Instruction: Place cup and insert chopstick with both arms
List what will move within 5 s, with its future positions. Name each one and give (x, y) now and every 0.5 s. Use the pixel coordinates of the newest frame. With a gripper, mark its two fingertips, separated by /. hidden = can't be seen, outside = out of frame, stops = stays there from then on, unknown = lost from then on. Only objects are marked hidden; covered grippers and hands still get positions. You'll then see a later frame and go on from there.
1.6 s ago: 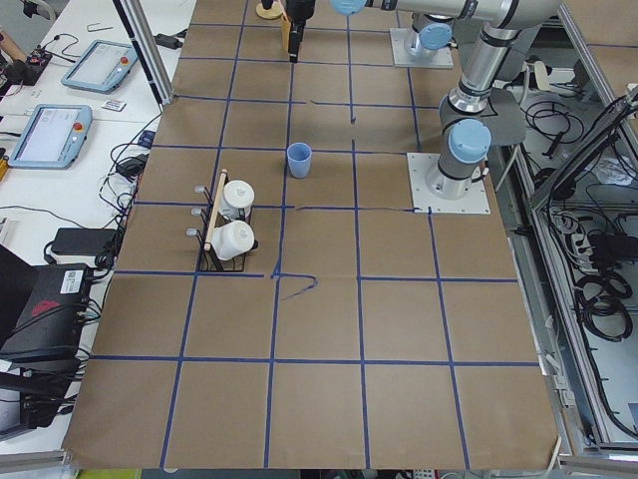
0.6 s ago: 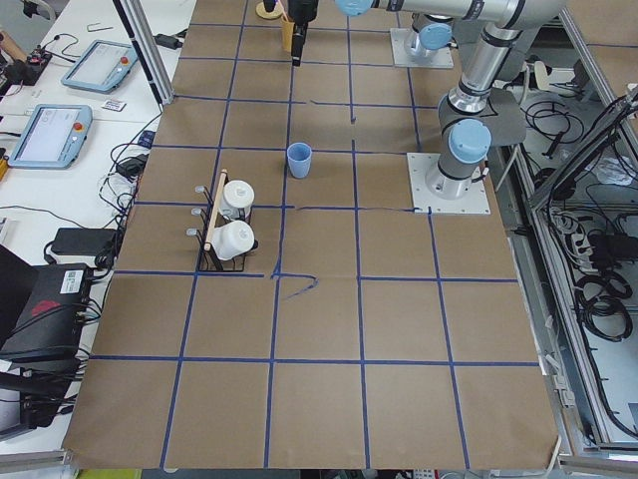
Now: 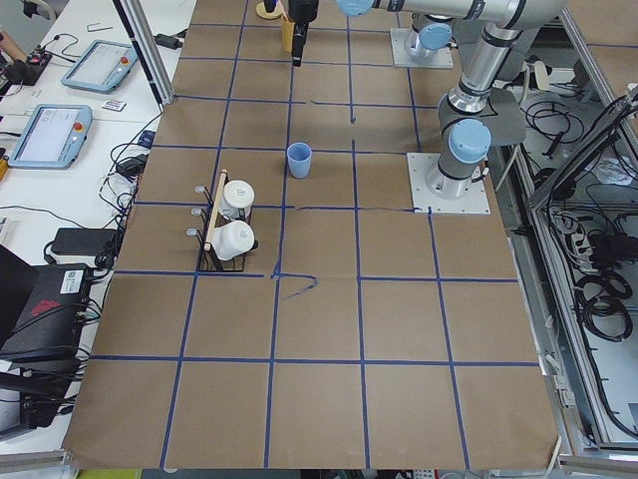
light blue cup: (299, 160) (299, 160) (299, 160) (299, 160) (299, 160) (299, 160) (299, 160) (299, 160) (299, 160) (298, 160) (297, 145)
robot's left gripper: (297, 68)/(300, 48) (298, 69)/(301, 49) (300, 72)/(302, 52) (300, 73)/(303, 53) (303, 89)/(308, 68) (306, 121)/(310, 99) (301, 145)/(306, 125) (301, 153)/(306, 136) (301, 155)/(303, 148) (302, 153)/(302, 152) (301, 142)/(301, 141)
robot's right gripper: outside outside outside outside outside outside outside (279, 8)/outside (276, 9)/(280, 0) (275, 6)/(277, 2) (274, 4)/(277, 0)

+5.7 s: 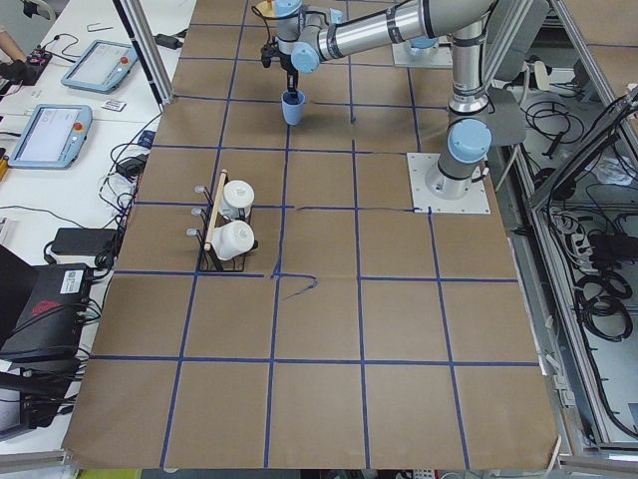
light blue cup: (293, 107) (283, 92) (285, 88) (289, 86) stops
robot's left gripper: (295, 101)/(295, 100) (284, 84)/(284, 83) (284, 80)/(284, 79) (290, 79)/(290, 78) (293, 83)/(293, 78) (291, 83)/(291, 68) (281, 82)/(285, 66) (267, 75)/(273, 58) (267, 42)/(276, 22) (275, 47)/(285, 28) (292, 63)/(299, 43)
robot's right gripper: (273, 4)/(275, 1) (273, 4)/(275, 1) (274, 4)/(275, 2) (274, 3)/(275, 2) outside outside outside outside outside outside outside

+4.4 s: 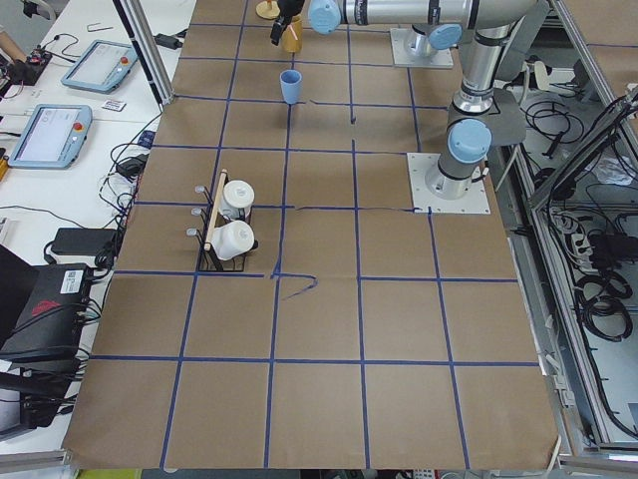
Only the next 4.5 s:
pink chopstick: (290, 26) (282, 22) (281, 35) (282, 47) (282, 57) (281, 67) stops
robot's left gripper: (275, 45)/(285, 26) (288, 61)/(296, 41) (311, 68)/(313, 47) (312, 71)/(314, 50) (311, 73)/(313, 52) (310, 73)/(313, 52) (310, 76)/(313, 55) (309, 77)/(313, 55) (309, 78)/(314, 56) (308, 88)/(314, 66)
robot's right gripper: outside outside (267, 10)/(268, 8) (270, 25)/(271, 24) (270, 30)/(271, 29) (270, 33)/(273, 30) (268, 32)/(277, 20) (277, 20)/(287, 7) outside outside

